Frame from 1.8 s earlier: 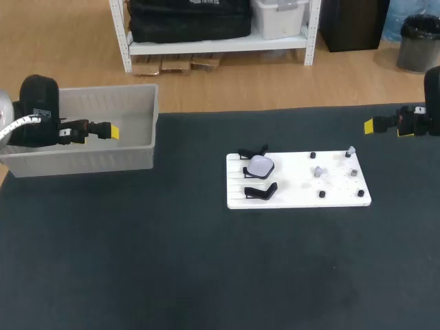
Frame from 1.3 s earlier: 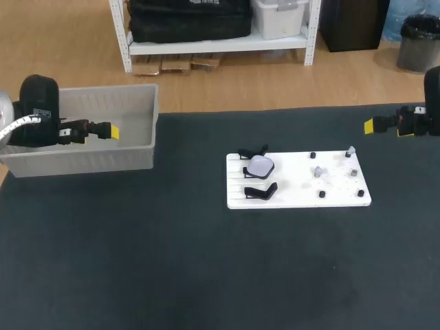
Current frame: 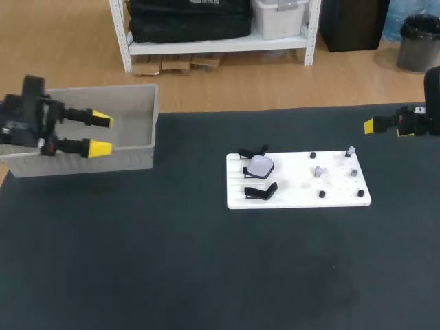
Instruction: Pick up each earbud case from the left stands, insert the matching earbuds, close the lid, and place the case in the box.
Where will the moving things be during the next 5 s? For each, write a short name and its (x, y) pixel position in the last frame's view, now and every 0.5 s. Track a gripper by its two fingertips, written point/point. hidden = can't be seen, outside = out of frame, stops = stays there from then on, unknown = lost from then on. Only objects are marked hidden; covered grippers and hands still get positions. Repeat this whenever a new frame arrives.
robot's left gripper: (111, 122)/(110, 146) (165, 134)/(168, 162) (185, 141)/(194, 170) (196, 147)/(205, 176) (223, 151)/(229, 179) (243, 151)/(248, 178) (253, 154)/(256, 177) (257, 158)/(260, 176) (258, 163)/(260, 177) (259, 166)/(260, 175) (259, 166)/(259, 173)

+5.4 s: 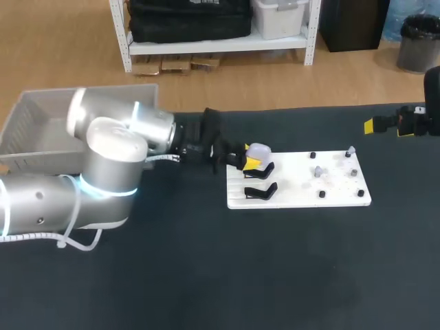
lavender earbud case: (258, 153) (264, 138) (274, 127) (279, 129) (279, 133) (275, 128) (266, 116) (263, 104) stops
robot's left gripper: (257, 157)/(258, 163) (262, 137)/(263, 144) (275, 124)/(275, 132) (279, 131)/(279, 139) (279, 137)/(279, 145) (274, 133)/(275, 140) (268, 122)/(270, 129) (265, 108)/(266, 115) stops
robot's right gripper: (367, 131)/(398, 133) (353, 139)/(384, 139) (305, 145)/(338, 143) (293, 147)/(327, 143) (291, 142)/(324, 139) (307, 137)/(341, 131) (338, 144)/(376, 132) (340, 153)/(380, 141) (343, 157)/(372, 147) (344, 157)/(362, 151) (347, 156)/(362, 153)

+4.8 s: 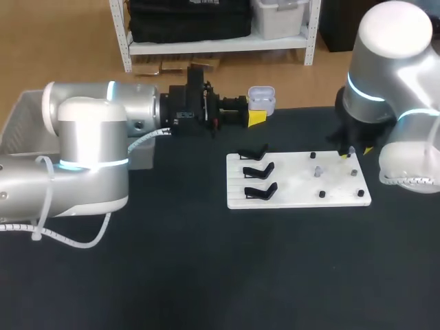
lavender earbud: (351, 151) hidden hidden hidden (349, 114) hidden hidden hidden hidden (264, 95) (263, 97)
robot's right gripper: (346, 157)/(362, 153) (351, 155)/(357, 153) (354, 144)/(360, 142) (355, 126)/(363, 125) (347, 120)/(355, 119) (339, 124)/(347, 125) (303, 112)/(309, 116) (290, 106)/(295, 110) (268, 86)/(274, 90) (268, 94)/(273, 97) (265, 95)/(271, 98)

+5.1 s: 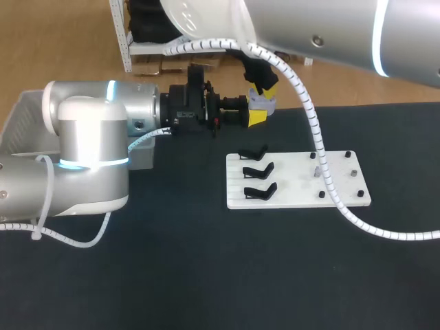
robot's right gripper: (266, 96)/(271, 98) (267, 96)/(272, 99) (267, 101)/(272, 104) (263, 96)/(275, 103) (249, 81)/(284, 97) (266, 104)/(312, 119) (277, 109)/(324, 128) (298, 131)/(344, 149) (305, 164)/(348, 179) (303, 168)/(344, 183) (304, 166)/(343, 181)

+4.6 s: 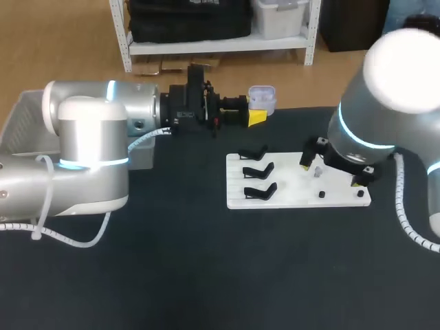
lavender earbud: (318, 171) (318, 171) (318, 171) (318, 171) (318, 171) (318, 168) (319, 161) (316, 136) (298, 102) (274, 89) (261, 93)
robot's right gripper: (310, 169)/(352, 184) (303, 167)/(341, 181) (308, 172)/(328, 179) (313, 175)/(327, 180) (314, 174)/(324, 178) (316, 174)/(322, 177) (314, 166)/(321, 168) (314, 139)/(322, 140) (292, 105)/(300, 106) (268, 90)/(275, 90) (255, 96)/(262, 95)

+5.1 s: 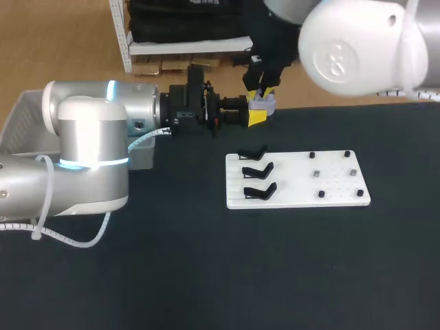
lavender earbud case: (262, 101) (262, 101) (262, 101) (263, 102) (263, 101) (263, 101) (263, 101) (262, 102) (262, 104) (259, 99) (212, 83)
robot's left gripper: (264, 107)/(265, 114) (264, 107)/(265, 114) (264, 107)/(265, 114) (264, 107)/(265, 114) (264, 107)/(266, 113) (264, 107)/(266, 114) (264, 107)/(265, 114) (264, 107)/(265, 114) (264, 107)/(265, 114) (263, 106)/(265, 113) (215, 85)/(217, 91)
robot's right gripper: (254, 97)/(261, 96) (254, 95)/(261, 94) (254, 97)/(262, 96) (252, 101)/(263, 98) (247, 100)/(264, 96) (249, 98)/(266, 94) (250, 69)/(271, 67) (260, 81)/(279, 80) (263, 89)/(282, 88) (265, 78)/(291, 79) (287, 94)/(329, 102)

